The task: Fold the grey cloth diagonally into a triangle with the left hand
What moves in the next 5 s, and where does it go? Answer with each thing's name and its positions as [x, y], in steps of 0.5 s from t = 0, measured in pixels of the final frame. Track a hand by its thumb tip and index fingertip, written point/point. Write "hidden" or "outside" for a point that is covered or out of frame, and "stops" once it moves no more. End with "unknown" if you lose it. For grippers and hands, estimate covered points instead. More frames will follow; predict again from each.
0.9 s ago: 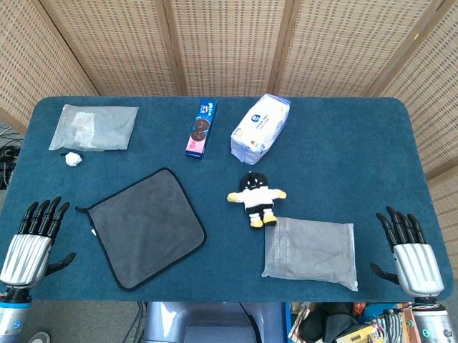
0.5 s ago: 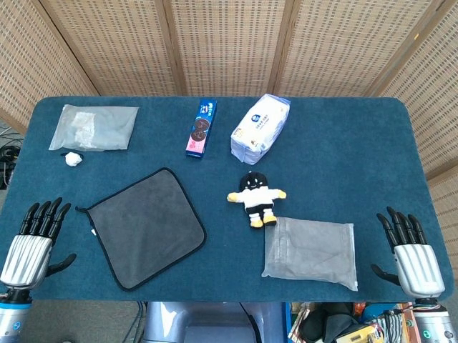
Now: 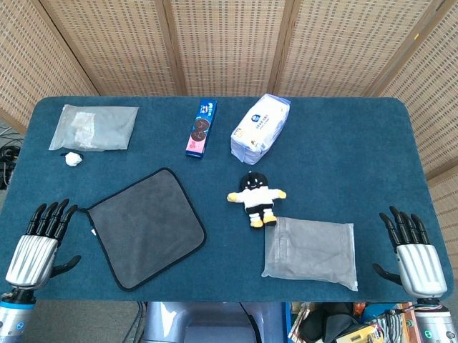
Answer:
left robot hand: [79, 257]/[77, 206] [87, 266]/[87, 216] [98, 283]/[105, 240] [108, 295]/[121, 257] [117, 294]/[132, 256] [122, 293]/[137, 256] [125, 290]/[140, 254] [128, 285]/[142, 252] [128, 283]/[144, 251] [130, 281]/[137, 265] [132, 275]/[134, 268]
right robot hand: [374, 264]/[381, 214] [374, 264]/[381, 213] [373, 264]/[381, 213] [373, 263]/[381, 213] [375, 263]/[386, 211] [377, 262]/[389, 210] stops

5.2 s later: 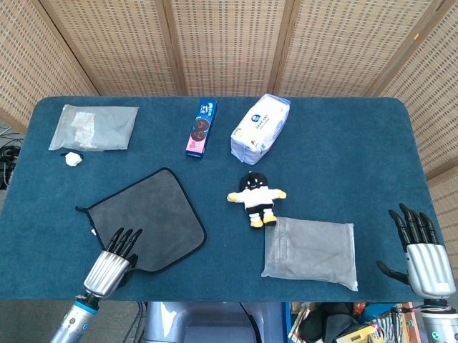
grey cloth with green underside: [146, 223] [147, 217] [149, 212] [151, 209] [152, 207] stops
left robot hand: [132, 272]/[135, 266] [142, 241]/[144, 233] [153, 211]/[156, 204] [164, 197]/[168, 190] [170, 189]/[173, 182] [167, 184]/[171, 179] [165, 181]/[169, 175] [163, 179]/[167, 172] [163, 178]/[173, 149] [154, 185]/[162, 152] [122, 224]/[127, 184]

